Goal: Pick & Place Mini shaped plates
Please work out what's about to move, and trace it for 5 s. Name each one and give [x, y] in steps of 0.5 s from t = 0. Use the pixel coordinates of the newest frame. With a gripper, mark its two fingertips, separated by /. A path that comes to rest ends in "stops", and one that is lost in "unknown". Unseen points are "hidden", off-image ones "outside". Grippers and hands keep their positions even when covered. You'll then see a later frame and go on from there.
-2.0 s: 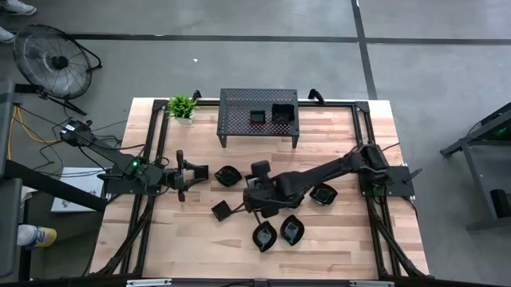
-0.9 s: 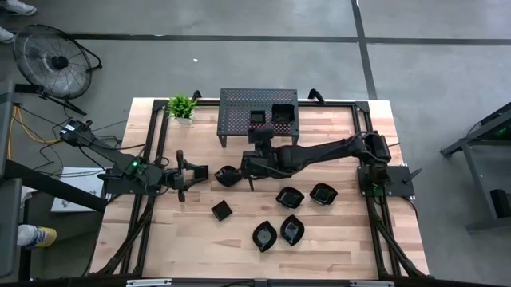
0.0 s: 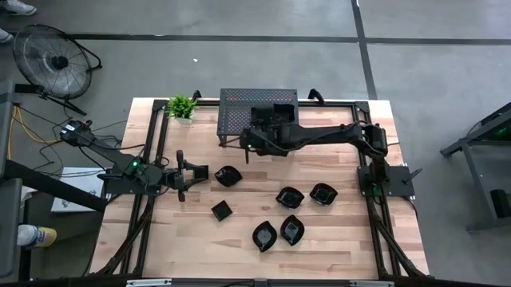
robot's right gripper: [259, 122]/[259, 122] [257, 121]/[257, 121] [256, 121]/[256, 121] [257, 121]/[257, 121] [258, 122]/[258, 121] [258, 124]/[258, 119] [251, 144]/[250, 138] [245, 192]/[244, 187] [245, 217]/[243, 212] [237, 218]/[235, 214] [232, 220]/[229, 216]

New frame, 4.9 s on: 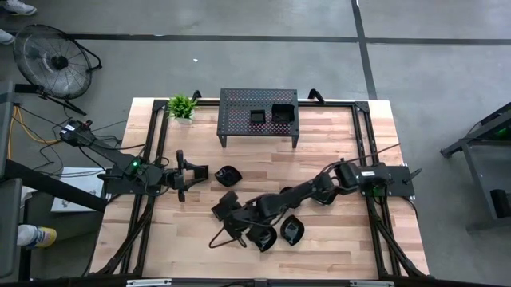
black square mini plate: [221, 210] [221, 210] [221, 210] [221, 210] [221, 210] [221, 210] [221, 210] [220, 210] [220, 210] [219, 206] [218, 200]
robot's right gripper: [232, 219]/[230, 215] [230, 219]/[227, 215] [228, 218]/[225, 214] [228, 218]/[225, 215] [228, 219]/[225, 215] [228, 217]/[225, 214] [227, 216]/[226, 215] [227, 215]/[227, 215] [226, 215]/[226, 215] [226, 214]/[226, 214] [223, 204]/[223, 204]

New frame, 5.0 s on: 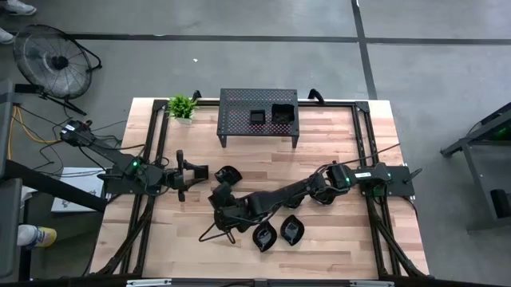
black square mini plate: [218, 200] [223, 191] [232, 173] [245, 150] [254, 130] hidden hidden hidden hidden hidden [259, 116]
robot's right gripper: [223, 204]/[223, 204] [226, 196]/[226, 196] [237, 177]/[237, 177] [248, 155]/[248, 155] [257, 134]/[257, 134] [260, 127]/[260, 127] [254, 126]/[254, 126] [258, 123]/[258, 123] [250, 126]/[250, 126] [249, 129]/[249, 129] [259, 125]/[259, 125]

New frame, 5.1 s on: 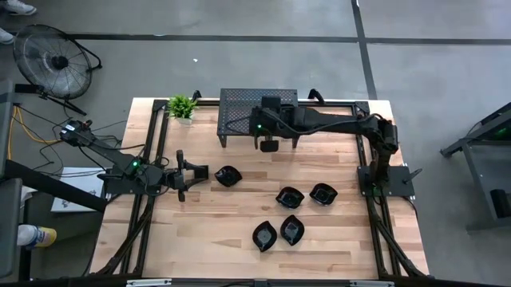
robot's right gripper: [260, 122]/[260, 122] [259, 120]/[259, 120] [258, 122]/[258, 122] [259, 122]/[259, 122] [258, 123]/[258, 121] [260, 127]/[260, 123] [264, 156]/[265, 152] [268, 180]/[269, 176] [270, 195]/[270, 191] [266, 194]/[266, 184] [264, 195]/[264, 184]

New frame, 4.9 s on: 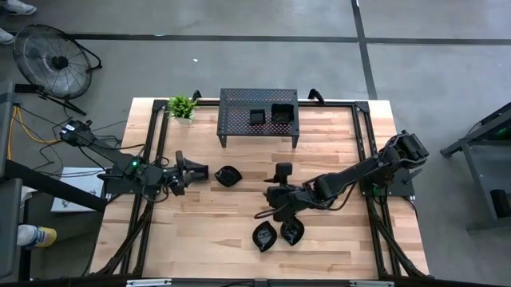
robot's left gripper: [205, 167]/[204, 173] [206, 175]/[205, 184] [196, 153]/[200, 161] [180, 147]/[184, 156] [179, 153]/[185, 160] [185, 160]/[191, 165] [187, 166]/[193, 169] [189, 167]/[196, 170] [193, 168]/[199, 171] stops
robot's right gripper: [264, 193]/[264, 182] [264, 196]/[264, 185] [264, 197]/[264, 186] [264, 197]/[264, 186] [264, 201]/[264, 190] [266, 202]/[266, 191] stops

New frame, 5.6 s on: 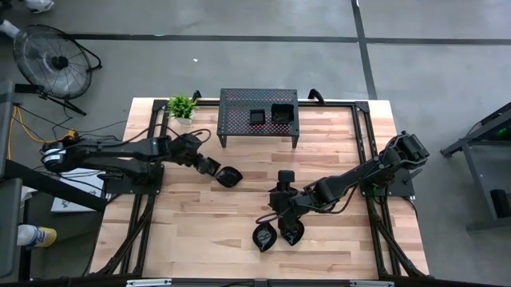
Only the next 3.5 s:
black square mini plate: [211, 167] [218, 152] [224, 148] [231, 143] stops
robot's left gripper: [208, 160]/[208, 160] [214, 145]/[214, 145] [217, 138]/[217, 138] [226, 138]/[226, 138] stops
robot's right gripper: [268, 204]/[268, 193] [262, 208]/[261, 196] [255, 200]/[254, 191] [245, 185]/[246, 178] [243, 172]/[242, 166] [240, 170]/[238, 165] [236, 158]/[235, 153] [237, 154]/[236, 150]

